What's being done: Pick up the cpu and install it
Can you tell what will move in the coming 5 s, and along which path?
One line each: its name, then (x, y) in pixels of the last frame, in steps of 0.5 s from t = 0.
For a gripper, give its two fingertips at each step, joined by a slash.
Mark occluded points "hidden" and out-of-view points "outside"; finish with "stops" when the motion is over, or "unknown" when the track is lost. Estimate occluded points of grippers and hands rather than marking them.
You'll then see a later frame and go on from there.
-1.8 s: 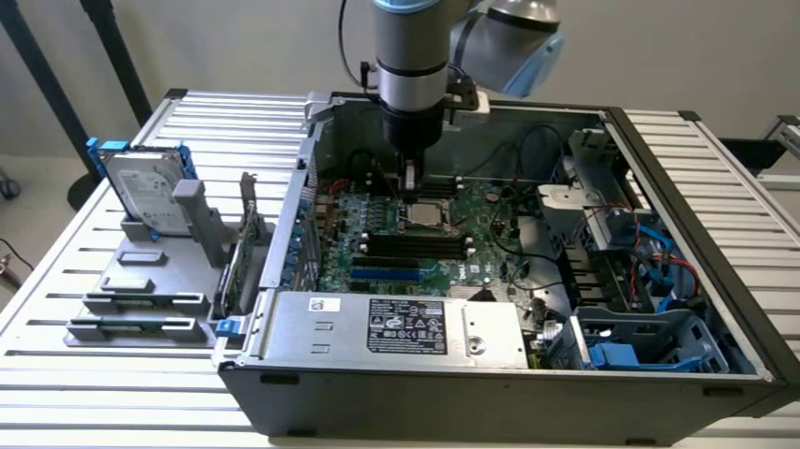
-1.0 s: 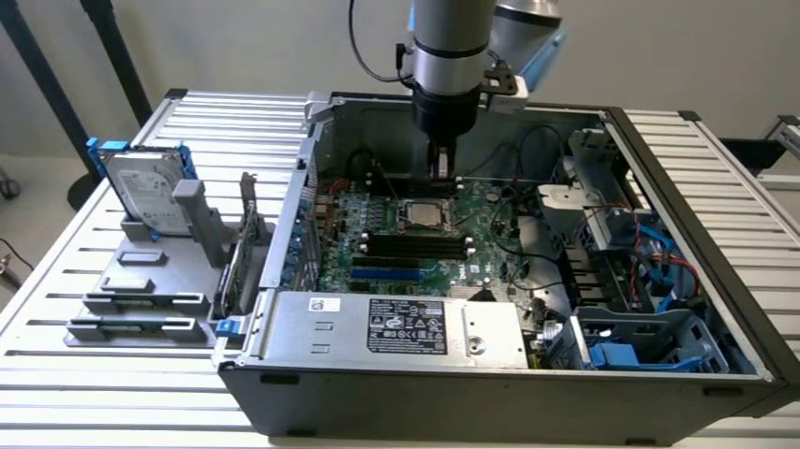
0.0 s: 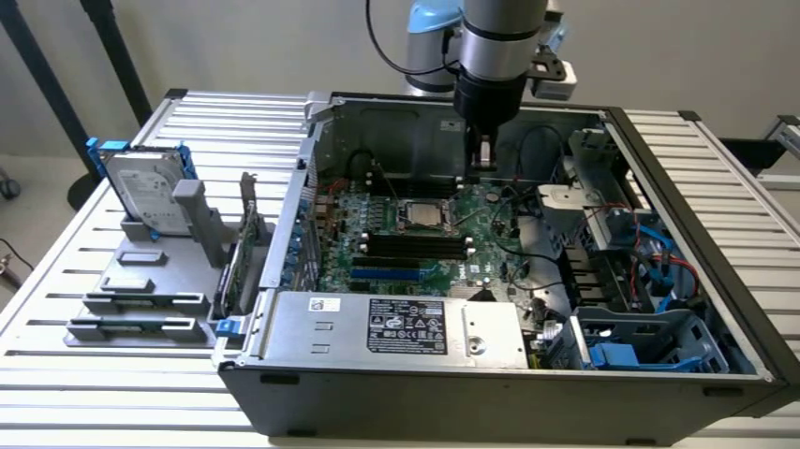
gripper: (472, 182)/(472, 181) (484, 182)/(484, 182) (487, 183)/(487, 183) (495, 186)/(495, 186) (497, 190)/(497, 190) (496, 195)/(496, 195) (494, 198)/(494, 198) (492, 198)/(492, 197) (486, 197)/(486, 197) (480, 196)/(480, 196) (470, 195)/(470, 194)

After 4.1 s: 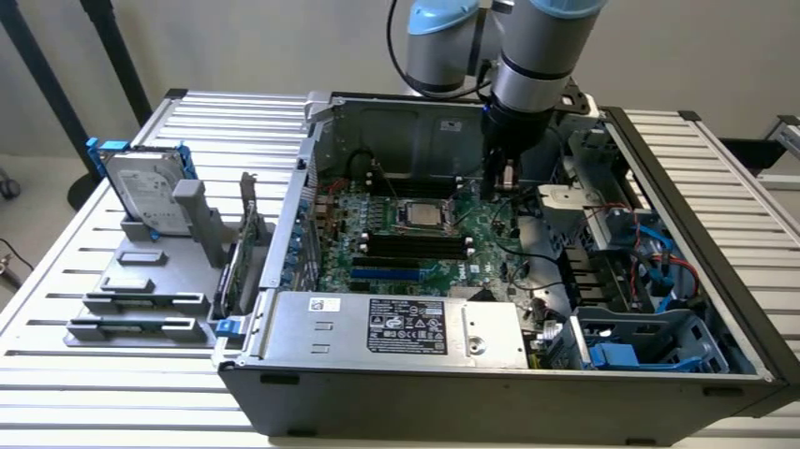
metal CPU socket lever: (466, 217) (462, 215) (458, 213) (453, 211) (449, 209) (444, 209) (438, 210) (432, 212) (429, 213) (427, 216) (426, 220)
gripper: (485, 197)/(485, 196) (478, 196)/(478, 196) (468, 194)/(468, 194) (457, 192)/(457, 192) (446, 192)/(446, 191) (432, 191)/(432, 191) (419, 192)/(419, 192) (411, 195)/(411, 195) (407, 199)/(407, 199) (403, 203)/(403, 203) (401, 206)/(401, 206)

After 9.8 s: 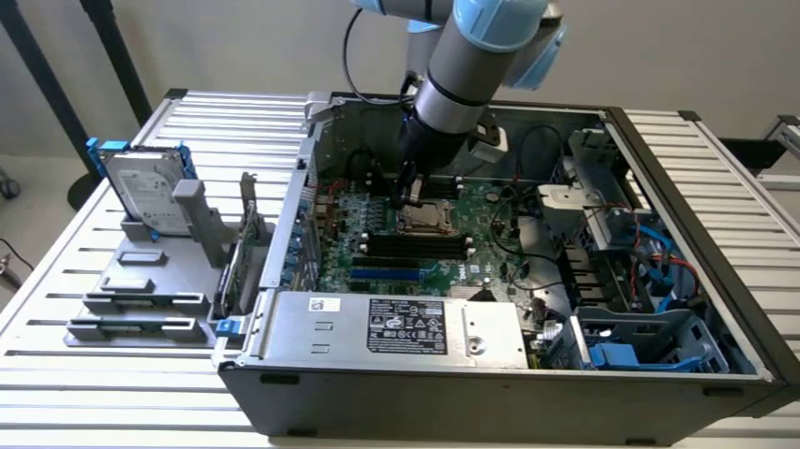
gripper: (396, 207)/(396, 206) (390, 204)/(390, 204) (389, 204)/(389, 203) (389, 204)/(389, 203) (389, 204)/(389, 203) (382, 204)/(382, 203) (376, 202)/(376, 202) (375, 198)/(375, 198) (375, 192)/(375, 192) (375, 186)/(375, 186) (369, 182)/(370, 182)

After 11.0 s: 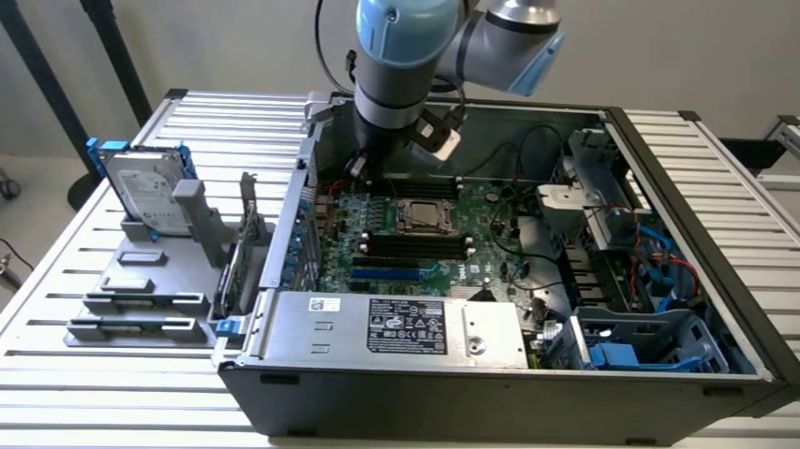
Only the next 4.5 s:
metal CPU socket lever: (390, 180) (393, 178) (397, 177) (407, 180) (415, 183) stops
gripper: (376, 170)/(376, 170) (378, 167)/(379, 167) (383, 167)/(383, 167) (395, 168)/(395, 167) (407, 170)/(407, 170) (408, 174)/(408, 174) (407, 178)/(408, 178) (406, 183)/(406, 182) (402, 187)/(402, 186) (402, 189)/(402, 188)

